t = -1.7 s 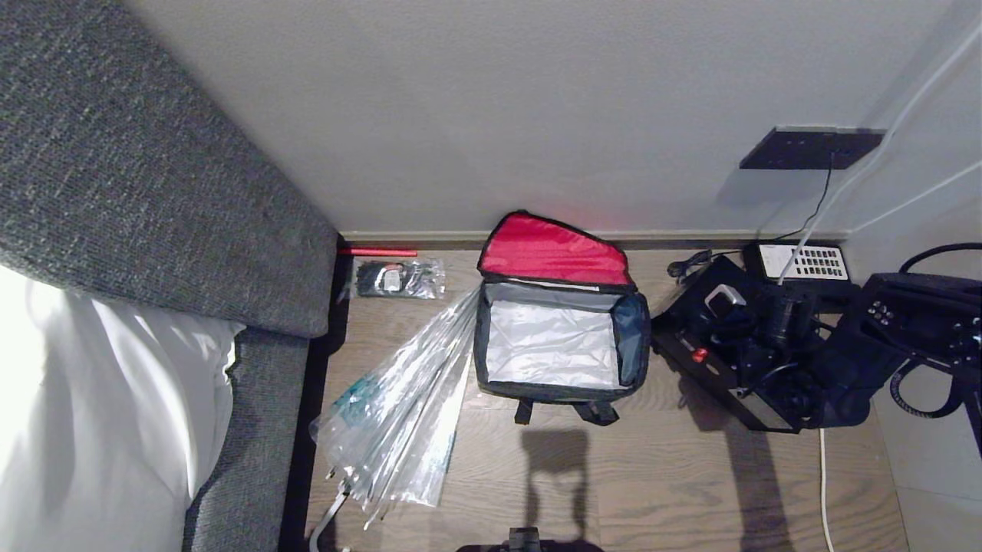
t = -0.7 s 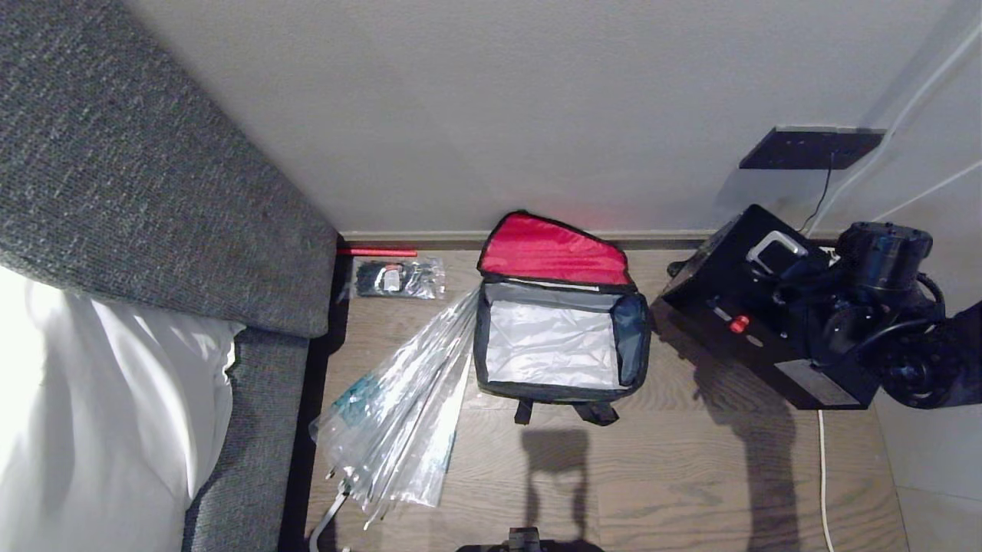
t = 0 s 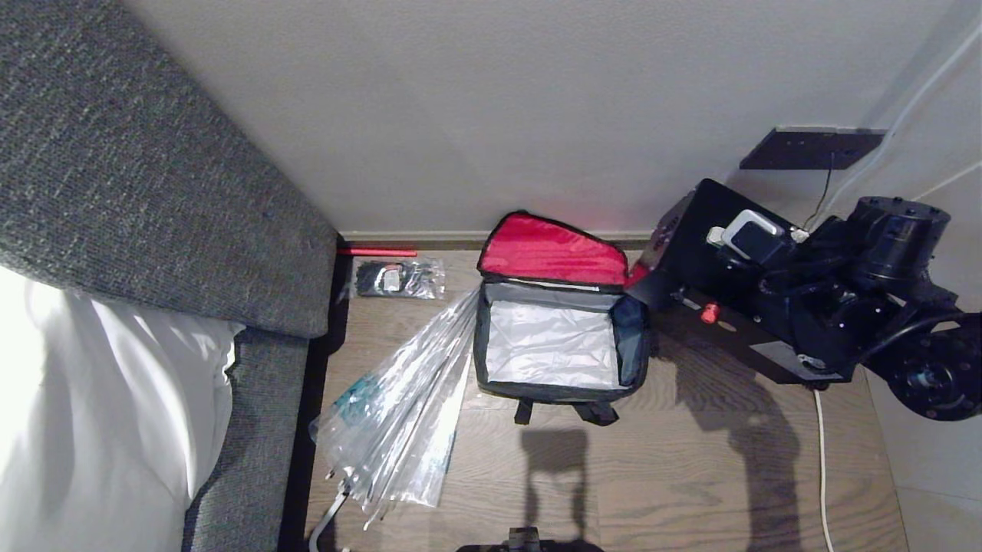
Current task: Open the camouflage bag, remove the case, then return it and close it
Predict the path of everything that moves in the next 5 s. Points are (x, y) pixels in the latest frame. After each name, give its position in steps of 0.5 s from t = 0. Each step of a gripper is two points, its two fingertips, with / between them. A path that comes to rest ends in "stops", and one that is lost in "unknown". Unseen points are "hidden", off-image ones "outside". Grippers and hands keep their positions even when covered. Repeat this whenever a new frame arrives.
black case with handle: (746, 288) (716, 290) (685, 293) (656, 304) (626, 310) (600, 313) (580, 317) (567, 329) (565, 328) (571, 326) (578, 325)
robot's right gripper: (792, 231)/(798, 224) (752, 229)/(758, 222) (704, 240)/(709, 233) (665, 259)/(669, 251) (628, 267)/(632, 259) (595, 271)/(597, 263) (569, 274)/(572, 266) (559, 290)/(562, 281) (558, 294)/(561, 286) (565, 286)/(568, 278) (567, 291)/(569, 283)

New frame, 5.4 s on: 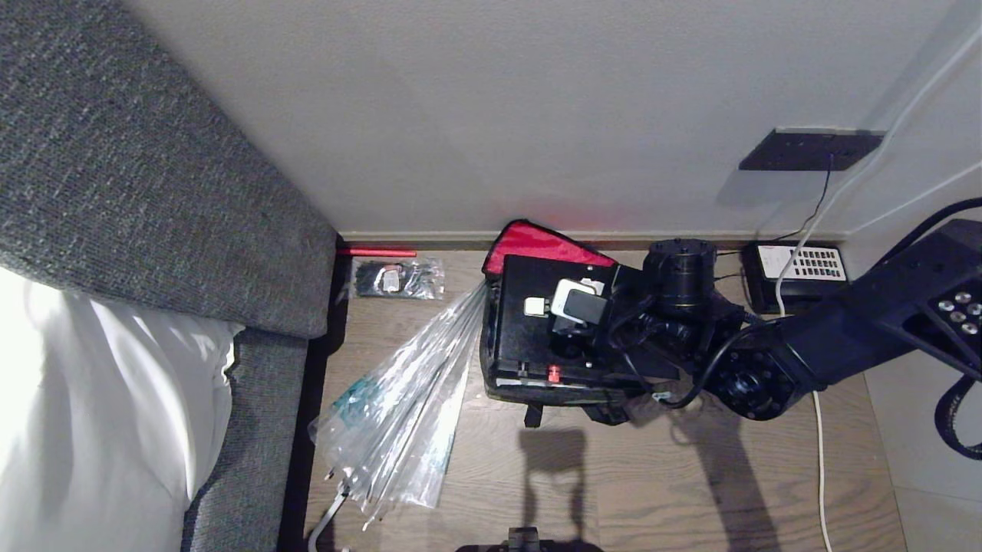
black case with handle: (580, 324) (574, 328) (572, 332) (572, 336) (568, 345) (561, 351) stops
robot's right gripper: (571, 290)/(573, 282) (564, 297)/(567, 289) (564, 301)/(566, 293) (563, 307)/(565, 300) (556, 319)/(558, 312) (548, 327)/(550, 320) (550, 333)/(552, 325) (555, 372)/(565, 338) (570, 404)/(579, 352) (612, 382)/(623, 335) (771, 378)/(772, 376)

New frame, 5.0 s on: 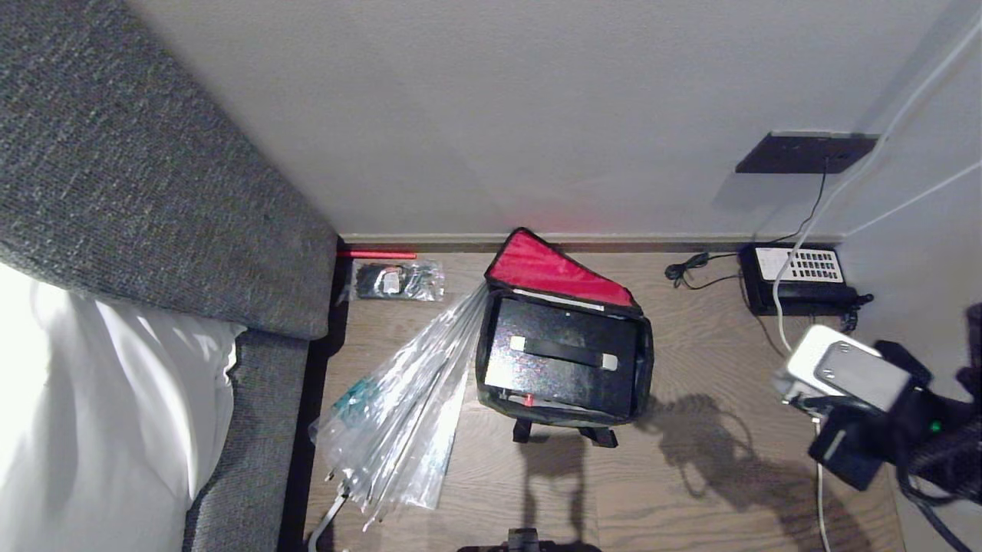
camouflage bag with red lining: (563, 336) (563, 336) (563, 336) (563, 336) (563, 336) (563, 336) (564, 334) (565, 327) stops
robot's right gripper: (771, 378)/(772, 376) outside outside outside outside stops

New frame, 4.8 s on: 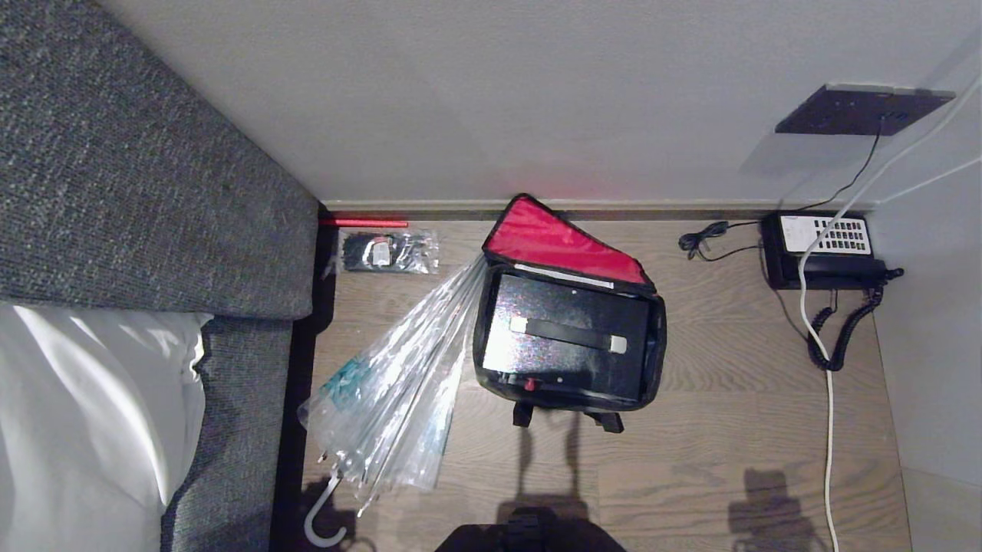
black case with handle: (566, 339) (568, 359) stops
camouflage bag with red lining: (568, 314) (571, 331) stops
robot's right gripper: outside outside outside outside outside outside outside outside (919, 448)/(921, 448) (763, 337)/(764, 338) (698, 314)/(700, 316)

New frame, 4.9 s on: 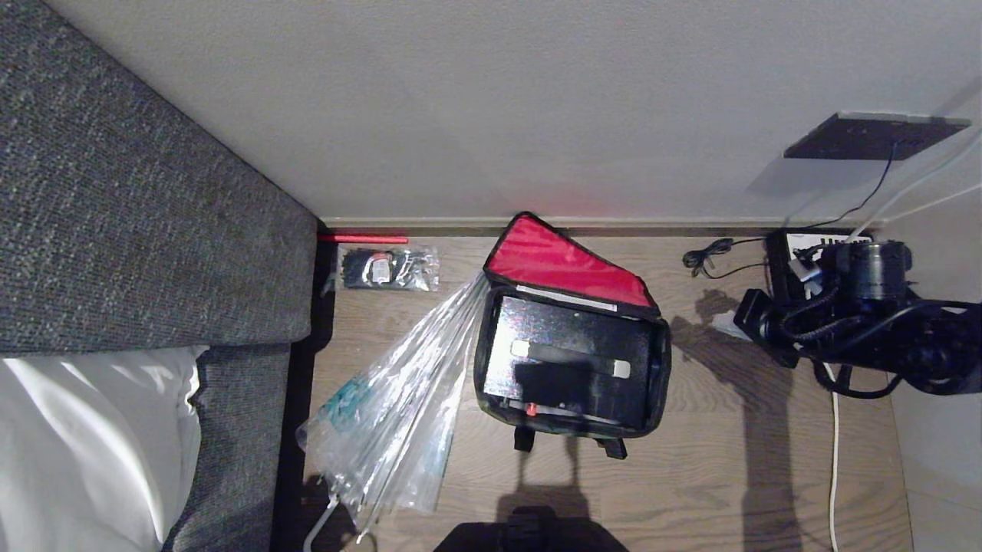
robot's right gripper: (711, 321)/(712, 322) (670, 297)/(687, 315) (642, 286)/(667, 314) (630, 273)/(656, 306) (625, 274)/(646, 306) (633, 278)/(635, 280) (644, 272)/(646, 274) (650, 268)/(652, 269) (649, 285)/(651, 285) (643, 293)/(645, 293) (643, 319)/(644, 318)

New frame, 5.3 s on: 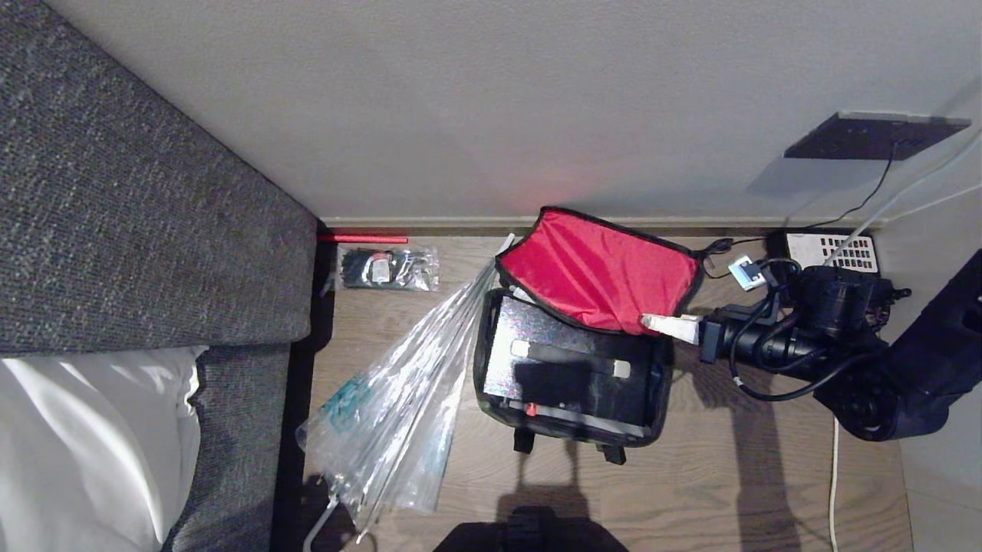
camouflage bag with red lining: (583, 330) (582, 331) (571, 347) (569, 356) (566, 365) stops
robot's right gripper: (642, 323)/(645, 320) (643, 353)/(649, 337) (663, 410)/(657, 382) (680, 437)/(670, 404) (681, 375)/(676, 368) (717, 360)/(716, 360) (838, 449)/(838, 448) outside outside stops

